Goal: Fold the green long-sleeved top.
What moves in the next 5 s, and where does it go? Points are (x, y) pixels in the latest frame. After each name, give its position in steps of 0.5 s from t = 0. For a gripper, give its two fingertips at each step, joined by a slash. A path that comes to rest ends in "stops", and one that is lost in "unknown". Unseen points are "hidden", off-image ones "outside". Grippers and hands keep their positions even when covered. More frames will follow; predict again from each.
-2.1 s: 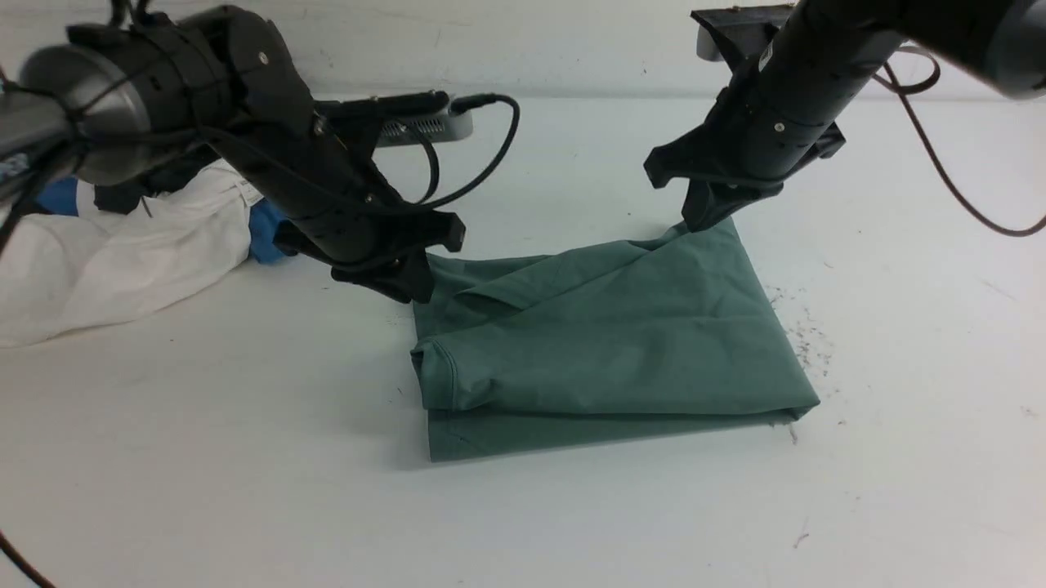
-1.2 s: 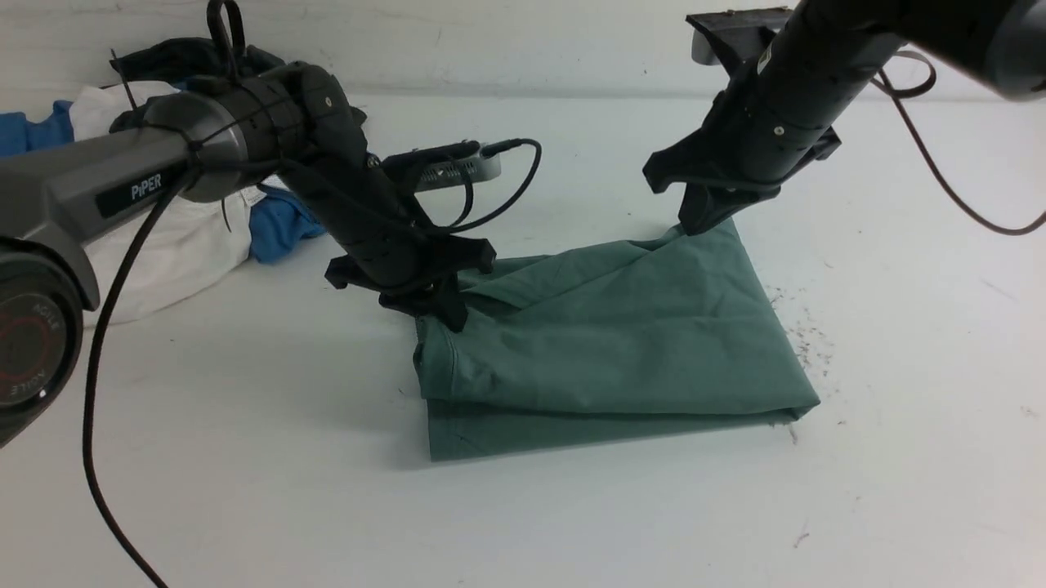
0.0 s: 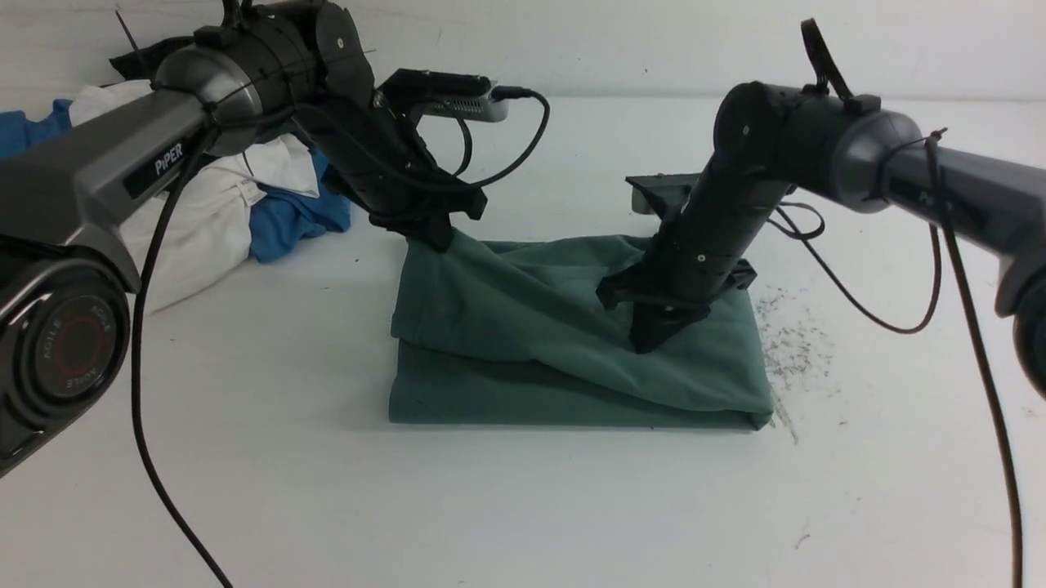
green long-sleeved top: (577, 332) (580, 328) (580, 328) (577, 333) (544, 284) (513, 294) (507, 301) (507, 296) (509, 294) (514, 294) (525, 296)
robot's left gripper: (442, 241)/(446, 241) (440, 234)/(444, 235) (440, 239)/(444, 240) (439, 244)/(443, 244) (433, 177)/(437, 178) (374, 215)/(378, 215) (336, 243)/(361, 244) (295, 185)/(322, 189) (399, 291)/(399, 291) (341, 316)/(341, 316) (329, 254)/(329, 254)
robot's right gripper: (636, 343)/(636, 343) (611, 210)/(633, 197) (616, 267)/(646, 243) (647, 268)/(648, 267) (651, 163)/(652, 162) (600, 192)/(608, 188) (570, 196)/(600, 180) (604, 180)/(632, 162) (646, 250)/(646, 250) (651, 298)/(651, 298) (662, 296)/(662, 296)

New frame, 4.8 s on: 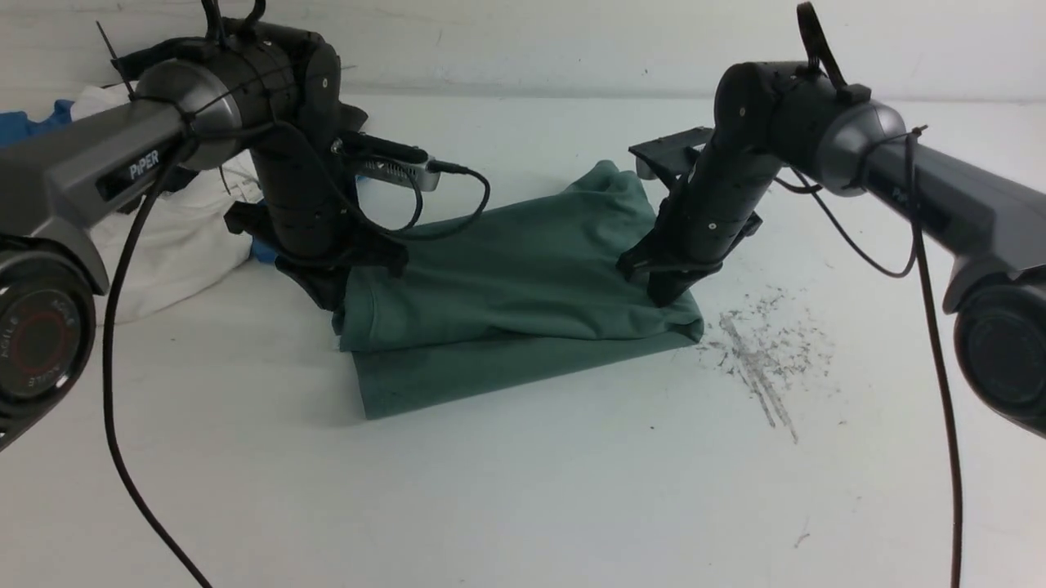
green long-sleeved top: (520, 294) (533, 299) (570, 323) (608, 347) (623, 356) stops
robot's left gripper: (333, 300)/(333, 300) (293, 176)/(293, 176) (218, 133)/(218, 133) (158, 262)/(158, 262) (50, 441)/(50, 441) (76, 362)/(76, 362) (64, 300)/(64, 300) (75, 278)/(75, 278) outside outside outside
robot's right gripper: (657, 297)/(657, 297) (681, 322)/(681, 322) (763, 410)/(763, 410) (866, 274)/(866, 274) outside outside outside outside outside stops

